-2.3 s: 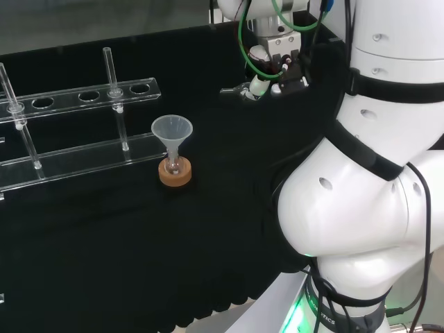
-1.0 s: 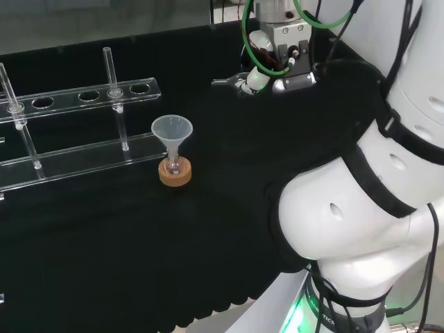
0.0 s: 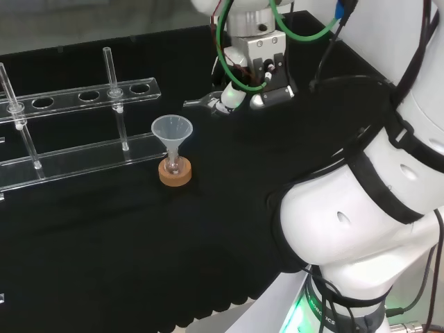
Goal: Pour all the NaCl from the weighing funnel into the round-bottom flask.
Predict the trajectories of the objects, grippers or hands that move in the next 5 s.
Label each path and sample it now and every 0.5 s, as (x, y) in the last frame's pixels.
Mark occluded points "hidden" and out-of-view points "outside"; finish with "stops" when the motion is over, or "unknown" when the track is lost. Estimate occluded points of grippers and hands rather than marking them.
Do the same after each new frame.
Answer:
glass weighing funnel: (207, 103) (202, 110) (200, 109) (198, 109) (196, 109) (196, 108) (196, 107) (195, 106) (194, 105) (192, 97) (193, 96)
robot's hand: (222, 112) (218, 119) (215, 115) (214, 113) (214, 112) (212, 112) (212, 109) (211, 107) (212, 106) (210, 89) (210, 89)

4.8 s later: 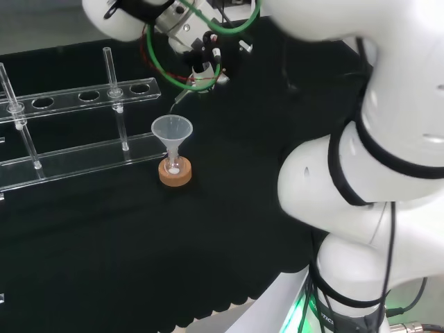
glass weighing funnel: (190, 89) (198, 107) (193, 110) (188, 113) hidden hidden hidden hidden hidden hidden (199, 87)
robot's hand: (209, 82) (213, 101) (206, 102) (205, 99) (202, 97) (202, 97) (201, 97) (203, 95) (205, 97) (209, 95) (213, 92)

